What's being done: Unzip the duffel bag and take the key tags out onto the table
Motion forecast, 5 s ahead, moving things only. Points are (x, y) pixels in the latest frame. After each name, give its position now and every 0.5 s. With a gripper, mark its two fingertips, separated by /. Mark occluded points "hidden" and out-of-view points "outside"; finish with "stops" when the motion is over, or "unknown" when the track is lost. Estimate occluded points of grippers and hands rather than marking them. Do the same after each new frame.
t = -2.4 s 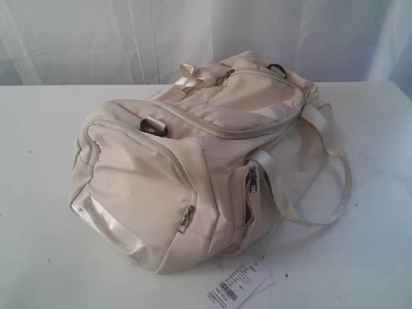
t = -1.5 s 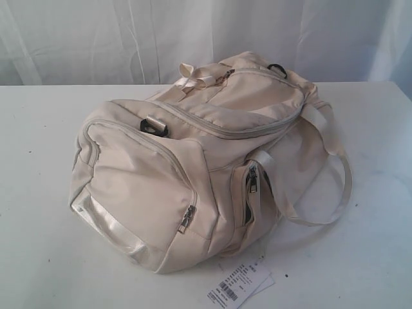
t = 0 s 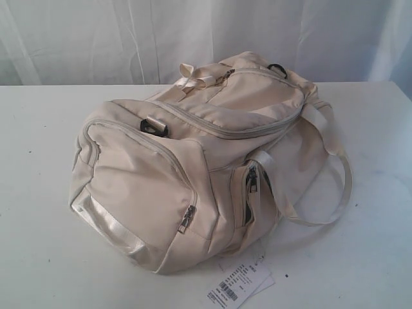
beige duffel bag: (200, 164) (200, 164) (200, 164) (177, 176) (155, 188) (149, 194) (150, 194) (150, 194) (154, 199) (158, 201) (158, 201)
robot's left gripper: outside (152, 75)/(153, 75) (242, 110)/(245, 114) (216, 142)/(221, 155) (93, 185)/(92, 192) (76, 199)/(76, 212) (66, 145)/(92, 200) (72, 179)/(73, 181) (70, 151)/(72, 153) (166, 126)/(167, 127) (215, 113)/(243, 108)
robot's right gripper: outside outside outside outside outside (401, 130)/(410, 130) (285, 40)/(324, 49) (215, 95)/(242, 98) (251, 120)/(253, 120) (264, 147)/(272, 146) (313, 110)/(372, 101)

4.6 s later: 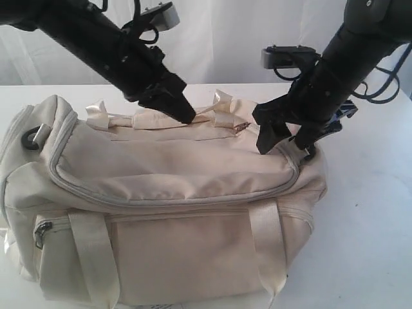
beige duffel bag: (158, 201) (158, 201) (158, 201) (158, 201) (161, 199) (165, 195) (165, 195) (165, 195) (166, 195) (168, 196) (169, 197)
robot's left gripper: (190, 119)/(192, 120) (220, 118)/(247, 114) (217, 117)/(244, 112) (218, 123)/(240, 117) (233, 99)/(235, 98) (230, 68)/(232, 68) (230, 68)/(232, 68) (230, 69)/(233, 69) (232, 69)/(234, 69) (233, 71)/(235, 71) (235, 72)/(237, 72)
robot's right gripper: (260, 150)/(290, 147) (320, 106)/(381, 96) (328, 94)/(392, 83) (325, 85)/(389, 76) (323, 72)/(387, 65) (263, 67)/(309, 58) (231, 83)/(259, 87) (239, 88)/(244, 89) (243, 77)/(246, 77) (240, 69)/(241, 69) (251, 76)/(253, 76)

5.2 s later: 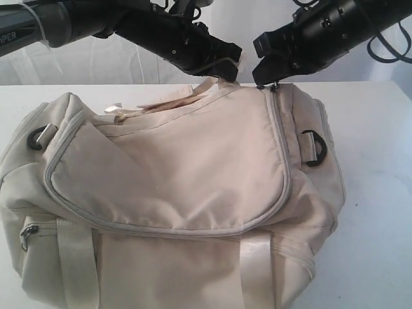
robot's left gripper: (234, 74)/(237, 74) (229, 74)/(232, 74) (230, 78)/(232, 78) (229, 81)/(232, 81) (207, 73)/(217, 73) (270, 267)/(273, 270) (284, 279)/(287, 281) (274, 253)/(277, 255) (266, 230)/(292, 252) (259, 199)/(292, 223) (277, 223)/(281, 225)
robot's right gripper: (255, 81)/(257, 81) (274, 126)/(276, 126) (282, 188)/(284, 188) (271, 224)/(278, 224) (290, 156)/(339, 144) (277, 158)/(322, 155) (275, 182)/(283, 183) (274, 153)/(276, 154) stops

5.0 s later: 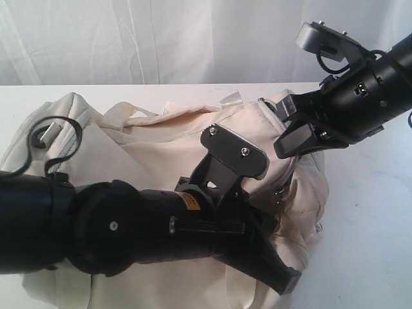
robot's left gripper: (277, 223)/(281, 225) (260, 198)/(303, 227) (262, 206)/(303, 231) (276, 205)/(305, 221) (279, 206)/(308, 228) (219, 235)/(241, 256) (75, 211)/(98, 234) outside outside/(23, 202) outside/(16, 174) outside/(21, 166)
robot's right gripper: (275, 153)/(277, 153) (275, 153)/(277, 153) (275, 153)/(277, 153) (275, 153)/(277, 153) (275, 154)/(277, 154) (276, 156)/(279, 157) (279, 158)/(281, 158) (280, 158)/(282, 158) (248, 129)/(269, 120) (216, 124)/(231, 90) (73, 198)/(87, 143)

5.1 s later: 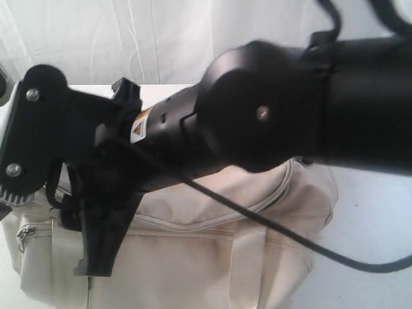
beige duffel bag: (167, 201) (167, 201) (167, 201) (168, 202) (169, 203) (169, 203) (169, 203) (169, 197) (169, 187) (169, 191) (169, 196)
robot's left gripper: outside/(23, 165) (13, 136)/(37, 158) (28, 110)/(53, 128) (68, 76)/(83, 84) outside/(30, 80) outside outside outside outside/(0, 152) (10, 149)/(12, 150) (22, 156)/(24, 157)
robot's right gripper: (57, 213)/(72, 158) (63, 224)/(73, 196) (72, 223)/(73, 219) (76, 227)/(78, 223) (70, 240)/(81, 216) (126, 260)/(143, 207) (144, 214)/(149, 198) (200, 50)/(201, 48) (204, 26)/(206, 22) (230, 8)/outside (204, 56)/(204, 56)

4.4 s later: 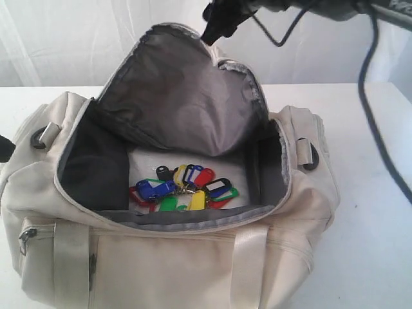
ring of colourful key tags: (183, 192) (183, 192) (183, 192) (183, 192) (183, 193) (183, 194) (183, 196) (183, 196) (187, 195) (194, 169) (222, 125)
robot's left gripper: (4, 150)/(7, 151) (19, 157)/(22, 158) (23, 156)/(26, 157) (25, 155)/(27, 156) (26, 154)/(29, 154) (27, 152)/(29, 153) stops
robot's right gripper: (215, 21)/outside (239, 10)/(239, 10) (217, 101)/(217, 101) (274, 114)/(274, 114) (243, 87)/(243, 87) (181, 227)/(181, 227) (169, 197)/(171, 195) (195, 197)/(223, 168) (188, 206)/(211, 186) (188, 156)/(196, 149) (227, 91)/(236, 83)

